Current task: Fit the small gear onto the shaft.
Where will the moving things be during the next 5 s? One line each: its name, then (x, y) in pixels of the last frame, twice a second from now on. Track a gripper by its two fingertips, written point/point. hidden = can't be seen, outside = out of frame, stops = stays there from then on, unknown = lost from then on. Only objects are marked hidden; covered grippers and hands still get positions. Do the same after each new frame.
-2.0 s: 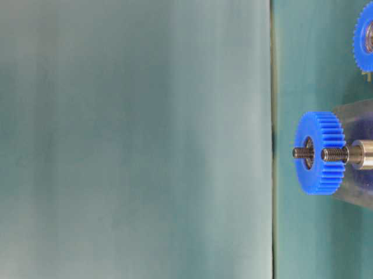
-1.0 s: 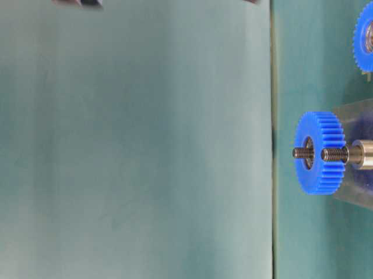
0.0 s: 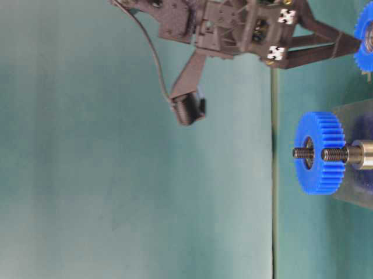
small blue gear: (372, 37) (372, 37) (371, 37) (357, 50) (320, 103) (327, 155) (329, 155) (336, 155) stops
robot's right gripper: (364, 48)/(340, 37) outside/(348, 30) outside/(361, 23) (354, 47)/(345, 41) (300, 112)/(294, 104) (313, 150)/(306, 139) (313, 150)/(305, 139) (321, 154)/(305, 134) (285, 163)/(273, 145) (298, 159)/(298, 159) (324, 114)/(323, 114)

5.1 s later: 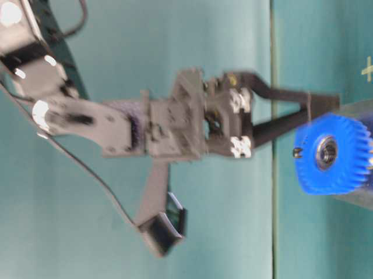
robot's right gripper: (322, 107)/(322, 107) (295, 164)/(295, 164) (303, 149)/(303, 148) (288, 134)/(288, 134) (297, 167)/(297, 167) (325, 176)/(316, 163) (340, 167)/(326, 152) (321, 169)/(310, 155) (309, 147)/(309, 147) (346, 58)/(346, 58) (326, 105)/(326, 105)

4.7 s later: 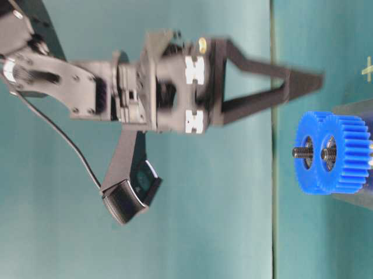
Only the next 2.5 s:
robot's right gripper: (313, 83)/(313, 83) (339, 112)/(339, 112) (279, 153)/(279, 153) (319, 178)/(307, 165) (338, 181)/(320, 163) (320, 184)/(304, 167)

